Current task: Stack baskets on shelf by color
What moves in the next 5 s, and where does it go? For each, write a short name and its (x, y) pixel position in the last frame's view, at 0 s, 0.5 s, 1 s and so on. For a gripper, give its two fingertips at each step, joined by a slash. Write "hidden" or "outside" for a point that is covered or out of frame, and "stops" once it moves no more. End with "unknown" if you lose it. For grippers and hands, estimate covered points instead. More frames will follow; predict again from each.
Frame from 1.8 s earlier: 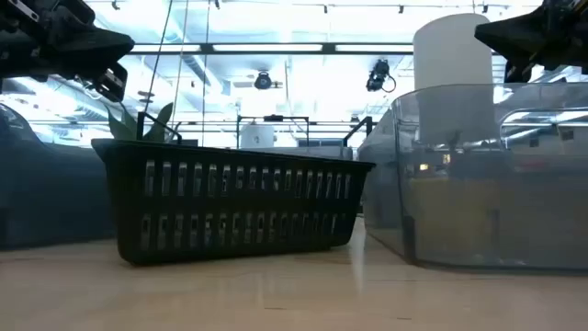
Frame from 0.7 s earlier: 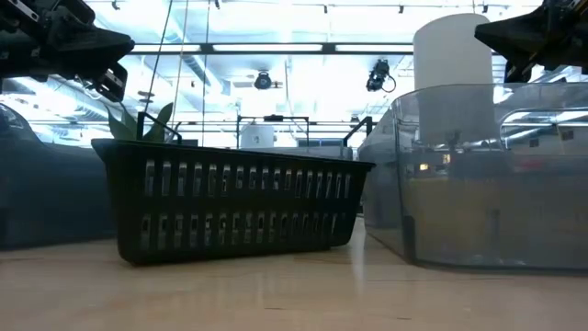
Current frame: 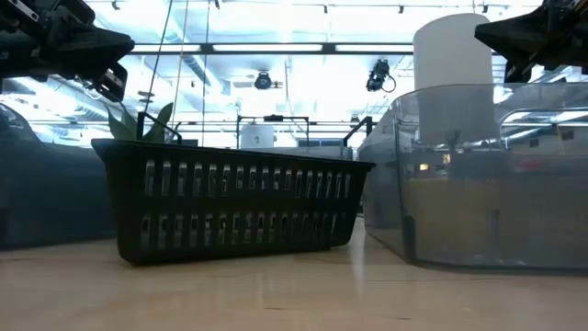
clear gray plastic bin: (44, 182) (44, 182) (44, 182) (44, 182) (44, 182) (44, 182) (44, 182) (47, 181) (66, 151) (112, 90) (190, 81)
robot's left gripper: (134, 44)/(130, 41) (136, 36)/(133, 32) (113, 29)/(113, 29) (6, 14)/(6, 13) outside outside outside outside outside outside (180, 80)/(180, 80)

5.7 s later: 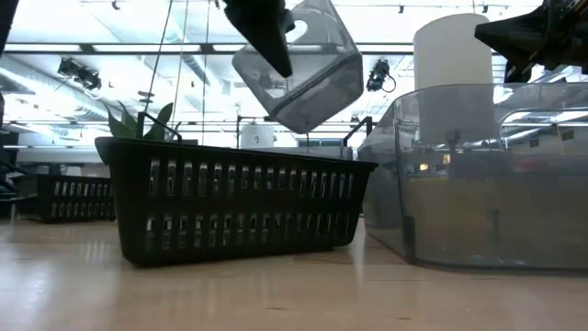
clear gray plastic bin: (300, 68) (297, 105) (283, 143) (279, 168) stops
clear gray plastic bin: (487, 178) (487, 178) (487, 178) (487, 178) (487, 178) (487, 178) (485, 178) (483, 166) (467, 104) (393, 47) (342, 63)
robot's left gripper: (291, 77)/(291, 77) (284, 130)/(284, 130) (262, 148)/(260, 148) (300, 113)/(301, 104) (408, 81)/(422, 61) (520, 52)/(584, 1) (555, 143)/outside (558, 185)/(561, 185) (519, 56)/(519, 56) (398, 13)/(398, 13) (343, 75)/(343, 75)

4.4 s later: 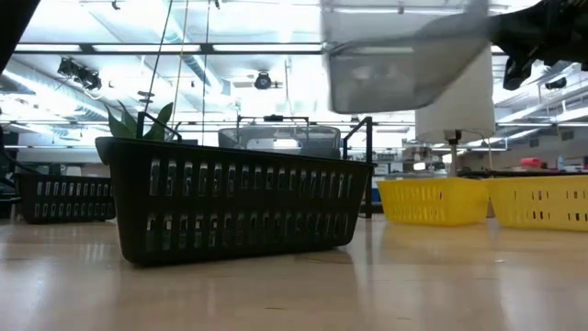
clear gray plastic bin: (279, 168) (279, 168) (279, 168) (279, 168) (279, 168) (280, 168) (280, 168) (280, 168) (280, 168) (281, 157) (294, 105)
clear gray plastic bin: (404, 41) (351, 64) (308, 60) (288, 81) (285, 103) (282, 134) (281, 150) (281, 150) (281, 150) (281, 140) (293, 90)
clear gray plastic bin: (280, 188) (280, 188) (280, 188) (280, 188) (280, 188) (280, 188) (280, 188) (280, 188) (280, 188) (281, 175) (295, 121)
black slotted basket: (70, 199) (70, 199) (70, 199) (70, 199) (70, 199) (70, 199) (70, 199) (70, 199) (70, 199) (51, 199) (51, 199)
robot's left gripper: outside (354, 66)/(354, 66) (300, 59)/(300, 59) (288, 71)/(288, 71) (291, 97)/(291, 97) (294, 99)/(294, 95) (299, 81)/(302, 69) (295, 142)/(296, 139) (284, 169)/(283, 171) (278, 169)/(278, 169) (301, 95)/(301, 94)

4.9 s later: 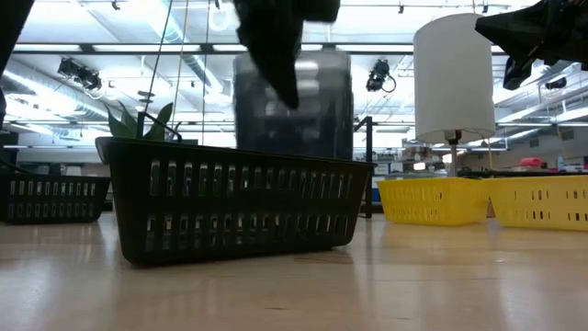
clear gray plastic bin: (293, 107) (298, 99) (281, 114) (265, 129) (248, 144) (235, 144) (218, 140) (202, 138) (198, 143) (196, 147) (196, 147)
clear gray plastic bin: (292, 92) (297, 85) (281, 101) (266, 118) (250, 135) (237, 135) (219, 131) (203, 129) (198, 134) (196, 139) (196, 139)
clear gray plastic bin: (294, 123) (299, 114) (281, 127) (264, 141) (246, 154) (233, 154) (216, 150) (201, 148) (197, 153) (196, 157) (196, 157)
robot's left gripper: (297, 108)/(297, 107) (299, 96)/(299, 96) (291, 122)/(291, 122) (275, 145)/(275, 145) (246, 150)/(246, 150) (232, 149)/(232, 149) (216, 144)/(216, 144) (200, 144)/(199, 145) (197, 144)/(195, 146) (178, 143)/(175, 146) (196, 111)/(194, 113)

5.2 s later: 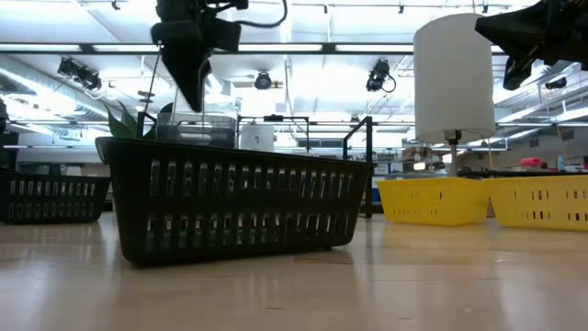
black slotted basket: (51, 199) (51, 199) (48, 198) (40, 198) (37, 199) (37, 199) (20, 199) (13, 199) hidden hidden hidden
black slotted basket: hidden hidden hidden hidden hidden hidden (140, 182) (84, 178) (78, 196) stops
robot's left gripper: (199, 113)/(197, 111) (181, 159)/(179, 157) (164, 186)/(159, 187) (156, 187)/(156, 187) (162, 175)/(161, 175) (162, 157)/(162, 157) (132, 150)/(131, 150) (90, 144)/(88, 141) (82, 151)/(82, 149) (99, 114)/(101, 114) (78, 159)/(89, 158)

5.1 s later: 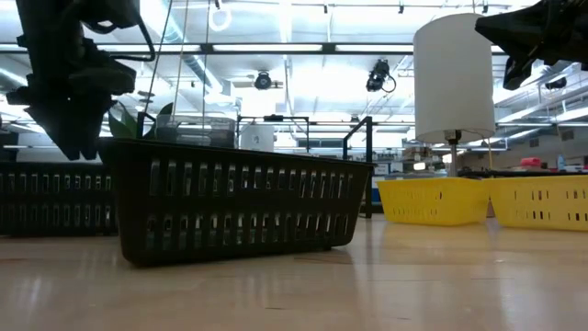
black slotted basket: (234, 201) (234, 201) (234, 201) (234, 201) (234, 201) (234, 201) (234, 201) (235, 202) (235, 202) (235, 202) (219, 99)
black slotted basket: hidden hidden hidden (72, 182) (124, 108) (96, 120) (81, 189) stops
robot's left gripper: (78, 159)/(95, 159) (64, 193)/(82, 195) (77, 196)/(78, 196) (104, 167)/(104, 167) (141, 80)/(141, 79) (118, 105)/(118, 105) (108, 131)/(98, 122) (233, 116)/(240, 100) (251, 194)/(263, 189) (251, 214)/(255, 213) (268, 133)/(268, 133)

